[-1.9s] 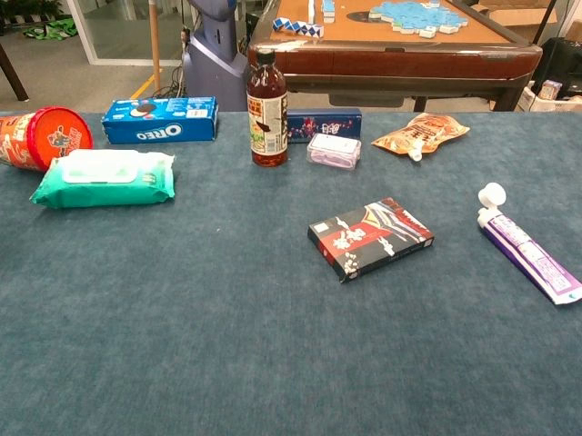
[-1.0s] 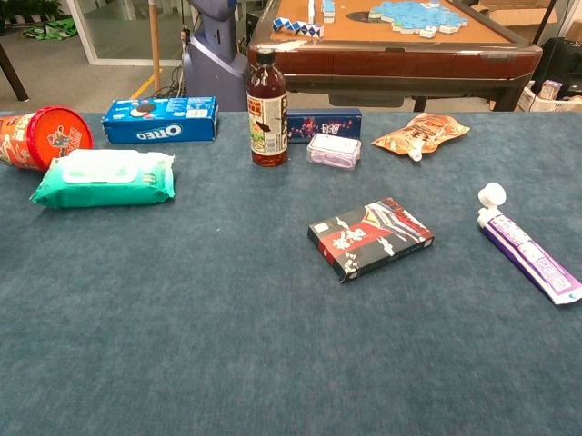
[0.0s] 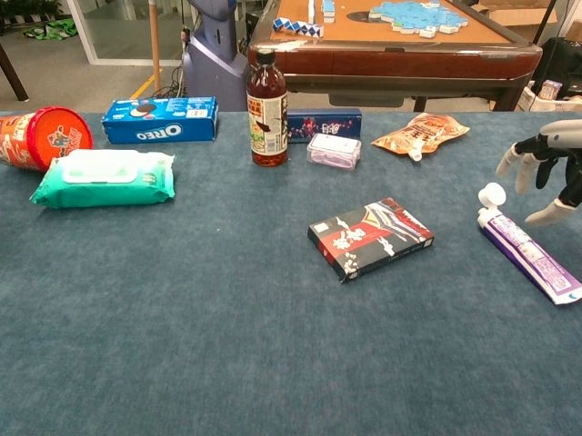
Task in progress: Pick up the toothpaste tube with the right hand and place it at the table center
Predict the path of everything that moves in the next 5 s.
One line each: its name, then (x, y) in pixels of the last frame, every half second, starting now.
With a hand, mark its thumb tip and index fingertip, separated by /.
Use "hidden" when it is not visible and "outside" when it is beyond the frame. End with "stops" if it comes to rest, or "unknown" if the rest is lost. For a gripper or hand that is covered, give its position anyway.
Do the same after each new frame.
purple and white toothpaste tube: (529, 253) (517, 250) (511, 250) (511, 251) (511, 251) (511, 251) (511, 251) (510, 249) (507, 234) (488, 210) (424, 207)
right robot hand: (527, 221)/(499, 173) (489, 232)/(458, 182) (481, 240)/(442, 185) (508, 242)/(468, 188) (517, 255)/(489, 213) (511, 265)/(488, 225) (506, 265)/(486, 232) (502, 262)/(487, 232) (497, 244)/(484, 215) (477, 221)/(457, 193) (417, 220)/(388, 193)

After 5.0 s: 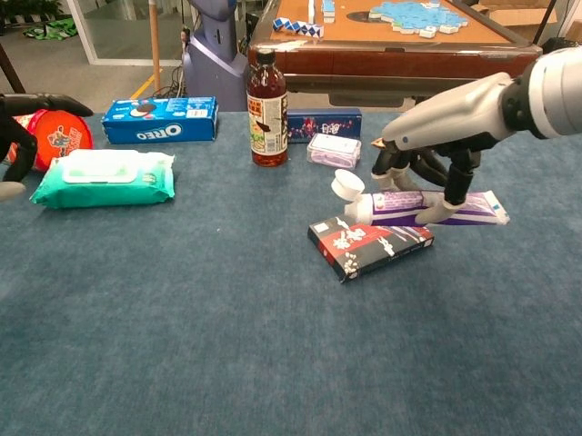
purple and white toothpaste tube: (424, 207) (360, 216) (337, 221) (321, 221) (312, 211) (305, 199) (312, 191) (294, 205) (238, 225) (193, 228) (159, 221)
left robot hand: (23, 188)/(91, 114) (116, 217)/(192, 170) (151, 234)/(227, 188) (167, 247)/(243, 200) (155, 252)/(230, 204) (142, 243)/(213, 195) (116, 218)/(176, 152) (75, 86)/(133, 97) (64, 31)/(126, 68) (64, 19)/(122, 52) (72, 19)/(127, 48)
right robot hand: (417, 220)/(388, 193) (356, 229)/(329, 203) (333, 234)/(308, 209) (317, 234)/(292, 209) (309, 223)/(286, 197) (304, 210)/(283, 183) (310, 202)/(291, 170) (292, 215)/(277, 178) (233, 236)/(226, 195) (185, 238)/(186, 196) (150, 231)/(156, 188)

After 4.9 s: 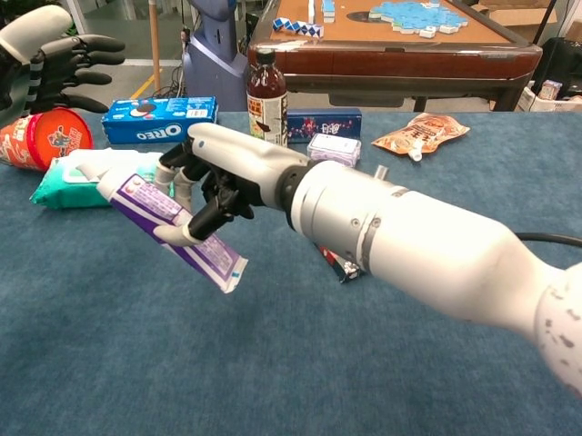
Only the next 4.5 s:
purple and white toothpaste tube: (165, 223) (139, 217) (121, 212) (116, 211) (126, 213) (173, 215) (243, 232) (242, 262) (224, 272) (226, 277)
left robot hand: (69, 17)/(124, 46) (86, 24)/(139, 55) (101, 31)/(153, 62) (114, 37)/(163, 65) (114, 35)/(161, 62) (95, 27)/(143, 55) (73, 28)/(120, 49) (67, 33)/(114, 51) (60, 73)/(88, 54) (54, 129)/(53, 54)
right robot hand: (156, 232)/(161, 189) (130, 227)/(138, 186) (112, 222)/(122, 183) (104, 219)/(118, 179) (112, 220)/(126, 176) (162, 222)/(164, 179) (238, 242)/(217, 203) (250, 273)/(208, 223) (287, 240)/(227, 166) (343, 176)/(298, 103)

